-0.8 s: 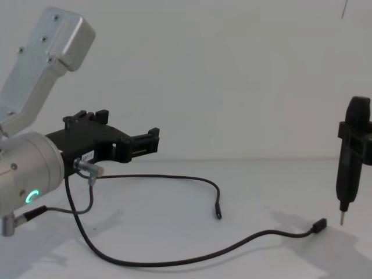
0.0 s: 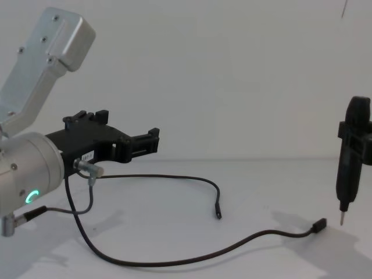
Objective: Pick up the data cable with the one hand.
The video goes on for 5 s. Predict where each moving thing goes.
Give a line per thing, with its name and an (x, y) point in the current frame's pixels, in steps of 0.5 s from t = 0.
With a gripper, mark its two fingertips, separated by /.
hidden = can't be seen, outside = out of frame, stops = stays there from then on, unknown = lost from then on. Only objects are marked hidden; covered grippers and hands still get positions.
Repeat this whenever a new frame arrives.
left gripper: (155, 138)/(103, 117) (158, 140)/(107, 118) (161, 141)/(110, 119) (176, 148)/(130, 125) (205, 169)/(164, 143) (243, 195)/(203, 168) (267, 218)/(225, 193) (276, 235)/(236, 213) (289, 249)/(253, 229) (301, 254)/(268, 236) (311, 256)/(282, 239)

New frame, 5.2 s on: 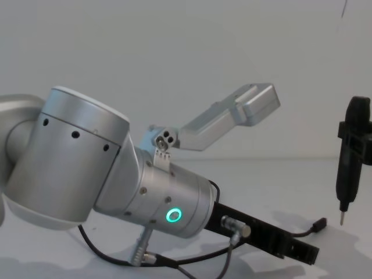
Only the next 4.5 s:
black data cable: (173, 229) (181, 232) (182, 234) (179, 228) (176, 221) (174, 215) (172, 210) stops
black test pen: (352, 155) (352, 155) (352, 154) (359, 124) (362, 106) (364, 92) (365, 83) (359, 92) (357, 98) (355, 102)
left gripper: (315, 256)/(287, 241) (303, 250)/(294, 244) (296, 248)/(293, 244) (291, 235)/(288, 231) (287, 221)/(284, 217) (284, 207)/(281, 203) (282, 196)/(278, 192) stops
right gripper: (342, 130)/(357, 128) (342, 130)/(357, 128) (343, 129)/(358, 126) (352, 97)/(367, 96) (359, 75)/(370, 75) (365, 57)/(371, 58) (369, 45)/(371, 47) (360, 59)/(371, 61) (356, 67)/(369, 68) (352, 72)/(366, 73)

